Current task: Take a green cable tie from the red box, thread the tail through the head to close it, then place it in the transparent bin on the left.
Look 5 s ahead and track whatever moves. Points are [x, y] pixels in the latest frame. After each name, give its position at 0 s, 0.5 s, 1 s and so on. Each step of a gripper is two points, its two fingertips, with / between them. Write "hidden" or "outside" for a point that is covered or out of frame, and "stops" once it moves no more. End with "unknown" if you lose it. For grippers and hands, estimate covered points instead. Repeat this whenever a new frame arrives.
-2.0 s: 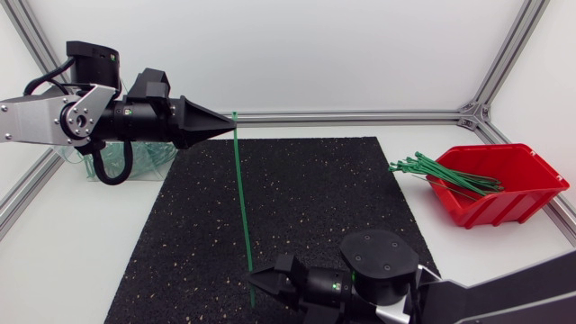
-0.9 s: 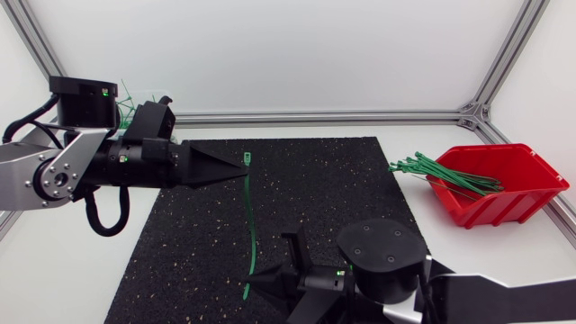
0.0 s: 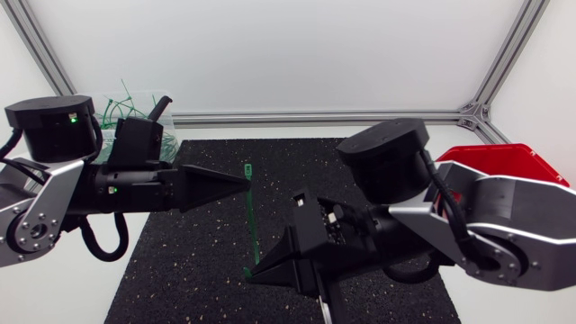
green cable tie: [253, 223] [248, 242] [250, 255] [249, 261] [256, 257] [256, 251] [255, 245] stops
robot's left gripper: [251, 187]/[251, 187] [241, 197]/[241, 197] [246, 207]/[247, 207] [244, 205]/[244, 205] [251, 203]/[251, 203] [250, 187]/[250, 187] [253, 186]/[253, 186] [245, 187]/[245, 187] [249, 195]/[249, 195] stops
robot's right gripper: [244, 285]/[244, 285] [241, 296]/[241, 296] outside outside [243, 293]/[243, 293] [230, 265]/[230, 265] [231, 238]/[231, 238] [234, 228]/[234, 228] [230, 225]/[230, 225] [232, 218]/[232, 218] [233, 217]/[233, 217]

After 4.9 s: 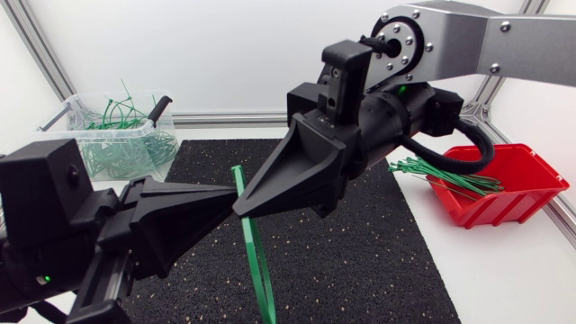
robot's left gripper: [248, 197]/[248, 197] [249, 196]/[250, 196] [248, 193]/[248, 193] [248, 193]/[248, 193] [248, 193]/[248, 193] [255, 202]/[255, 202] [251, 199]/[252, 199] [246, 196]/[246, 197] [250, 209]/[250, 209] stops
robot's right gripper: [233, 217]/[233, 217] [232, 216]/[232, 216] [232, 217]/[232, 217] [232, 216]/[232, 216] [234, 212]/[234, 212] [235, 213]/[235, 213] [235, 213]/[235, 213] [234, 215]/[234, 215] [235, 202]/[235, 202] [236, 192]/[239, 202] [251, 159]/[257, 194]

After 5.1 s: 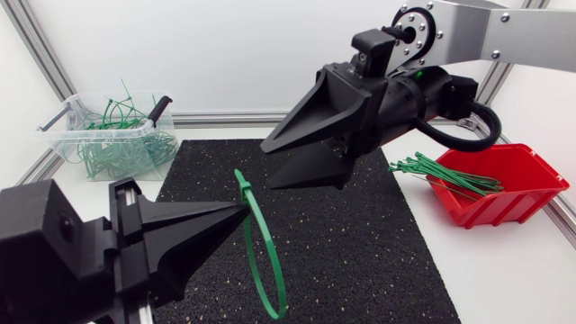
green cable tie: [262, 246] [264, 248] [265, 248] [266, 249] [268, 250] [271, 251] [263, 235] [263, 234] [239, 190] [147, 98] [88, 43]
robot's left gripper: [250, 211]/[251, 211] [252, 213]/[253, 214] [255, 215]/[255, 215] [255, 215]/[255, 215] [255, 215]/[255, 215] [256, 218]/[256, 218] [254, 214]/[254, 214] [257, 220]/[257, 220] [237, 173]/[237, 173] [138, 79]/[138, 79] [53, 10]/[54, 10]
robot's right gripper: [259, 151]/[264, 190] [262, 130]/[270, 187] [237, 147]/[252, 200] [241, 176]/[245, 189] [237, 185]/[239, 189] [237, 188]/[237, 188] [220, 163]/[220, 163] [240, 174]/[252, 200] [304, 180]/[323, 182] [362, 136]/[396, 128] [399, 112]/[439, 104]

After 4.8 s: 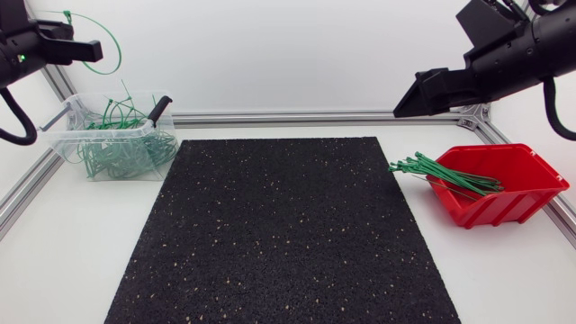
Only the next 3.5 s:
green cable tie: [91, 41] [85, 46] [108, 101] [117, 122] stops
robot's left gripper: [73, 30]/[73, 30] [66, 36]/[68, 36] [73, 69]/[105, 73] [42, 47]/[93, 52] [19, 71]/[78, 73] [13, 109]/[76, 112] [32, 158]/[90, 160] [67, 201]/[116, 202]
robot's right gripper: [388, 117]/[426, 109] [401, 118]/[441, 109] [402, 126]/[442, 117] [434, 110]/[479, 102] [474, 122]/[527, 113] [480, 141]/[537, 134] [471, 166]/[528, 159] [458, 186]/[513, 182]

